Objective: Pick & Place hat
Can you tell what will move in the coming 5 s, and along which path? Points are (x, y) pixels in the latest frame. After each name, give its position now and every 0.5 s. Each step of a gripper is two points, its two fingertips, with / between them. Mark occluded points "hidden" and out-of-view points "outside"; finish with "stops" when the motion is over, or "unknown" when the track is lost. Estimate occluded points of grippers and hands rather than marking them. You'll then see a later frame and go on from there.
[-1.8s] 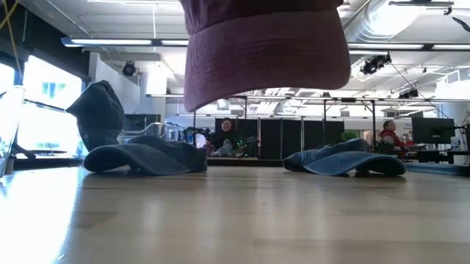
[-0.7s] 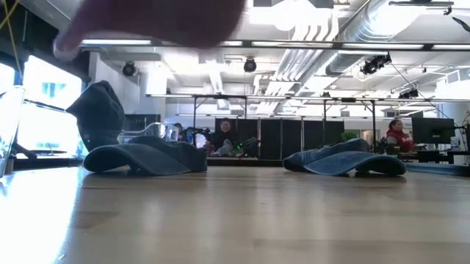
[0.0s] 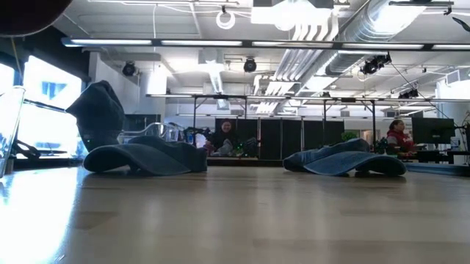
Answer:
maroon baseball cap: (28, 14) (26, 29) (23, 44) (21, 56) (21, 62) stops
blue denim baseball cap: (344, 159) (344, 159) (344, 159) (344, 159) (344, 159) (344, 159) (344, 159) (344, 159) (342, 159) (321, 140) (269, 105)
robot's right gripper: outside outside outside outside outside outside (279, 22)/(283, 35) (384, 133)/(360, 129) (369, 164)/(350, 145) (326, 126)/(325, 124) (290, 28)/(290, 29)

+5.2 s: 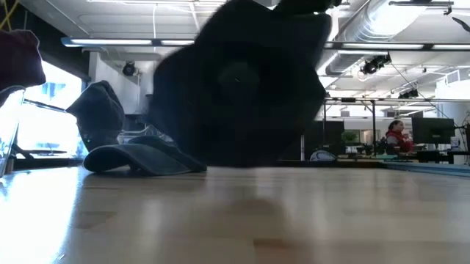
blue denim baseball cap: (239, 87) (235, 81) (248, 116) (274, 130) (276, 131) (272, 135) (254, 141) (256, 141) (254, 140) (255, 142) (258, 155)
robot's left gripper: outside (248, 9)/(250, 4) (241, 64)/(241, 63) (256, 98)/(256, 98) (256, 97)/(256, 97) (248, 103)/(248, 103) (250, 103)/(250, 103) (249, 100)/(249, 100) (253, 92)/(253, 92) (243, 103)/(243, 103) (247, 110)/(255, 105)
robot's right gripper: (273, 13)/(273, 14) outside outside/(306, 12) (369, 48)/(337, 59) (313, 108)/(297, 108) (336, 126)/(331, 129) (282, 27)/(279, 42) (245, 128)/(246, 128) (242, 144)/(242, 144) (273, 96)/(274, 97) (317, 31)/(317, 37)

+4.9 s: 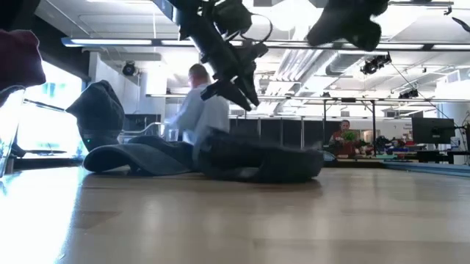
blue denim baseball cap: (258, 158) (256, 144) (254, 143) (254, 144) (258, 137) (261, 133) (261, 132) (280, 142) (315, 162) stops
robot's left gripper: (250, 110)/(256, 105) (232, 53)/(237, 44) (154, 52)/(157, 45) (172, 37)/(176, 27) (183, 22)/(185, 10) (189, 16)/(189, 4) (184, 17)/(183, 3) (184, 17)/(183, 3) (187, 11)/outside (234, 83)/(240, 71) (199, 159)/(206, 157)
robot's right gripper: (309, 41)/(310, 44) (296, 49)/(295, 68) (244, 103)/(248, 110) (235, 102)/(238, 113) (256, 10)/(255, 14) (297, 20)/(292, 33) (325, 36)/(287, 74) outside (310, 161)/(311, 163) (313, 85)/(317, 98) (366, 168)/(367, 168)

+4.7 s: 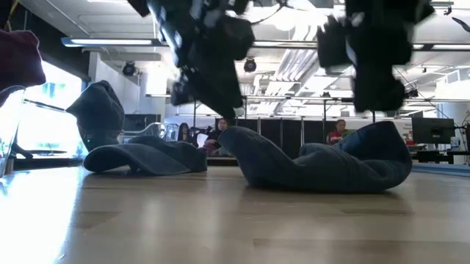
blue denim baseball cap: (317, 163) (310, 162) (304, 161) (297, 160) (316, 161) (328, 160) (328, 160) (311, 154) (285, 150) (277, 160) (282, 161)
robot's left gripper: (234, 120)/(241, 111) (201, 130)/(208, 127) (224, 77)/(229, 65) (233, 80)/(240, 70) (232, 149)/(240, 147) (220, 114)/(227, 108) (154, 118)/(158, 114) (132, 94)/(136, 89) (174, 62)/(179, 53) (218, 129)/(225, 124) (191, 151)/(198, 150)
robot's right gripper: (355, 104)/(356, 115) (353, 140)/(354, 141) (309, 179)/(310, 179) (320, 132)/(320, 132) (351, 161)/(352, 161) (348, 123)/(349, 124) (323, 155)/(318, 157) (254, 145)/(255, 146) (250, 95)/(252, 102) (311, 132)/(312, 134) (343, 157)/(343, 157)

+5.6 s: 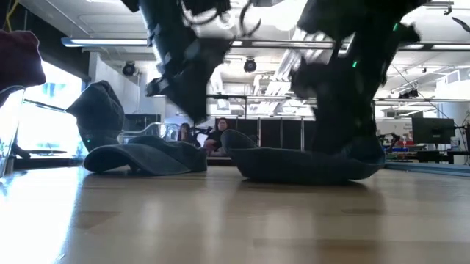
blue denim baseball cap: (303, 161) (297, 160) (292, 160) (288, 158) (275, 103) (295, 78) (293, 65) (292, 67) (264, 90) (246, 96) (238, 83)
robot's left gripper: (197, 124)/(204, 121) (183, 111)/(189, 109) (174, 109)/(178, 106) (151, 99)/(151, 95) (189, 29)/(187, 18) outside (265, 21)/(263, 14) (265, 10)/(264, 7) (234, 46)/(234, 45) (236, 39)/(236, 39) (220, 21)/(220, 20)
robot's right gripper: (313, 167)/(313, 167) (292, 100)/(292, 101) (349, 112)/(325, 119) (338, 187)/(329, 183) (295, 52)/(295, 53) outside outside outside (304, 18)/(299, 40) (286, 29)/(280, 46) outside

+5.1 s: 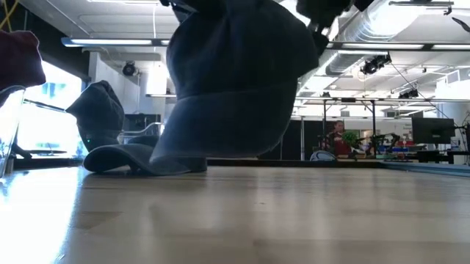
blue denim baseball cap: (236, 81) (232, 88) (230, 94) (235, 92) (266, 85) (276, 73) (294, 31) (250, 48) (228, 59) (246, 69) (264, 80)
robot's left gripper: (218, 18)/(218, 17) (218, 32)/(218, 32) (218, 32)/(218, 32) (219, 33)/(219, 32) (208, 19)/outside (245, 5)/outside outside outside outside outside outside
robot's right gripper: outside (265, 16)/(262, 45) outside outside/(239, 25) outside outside outside outside outside outside outside

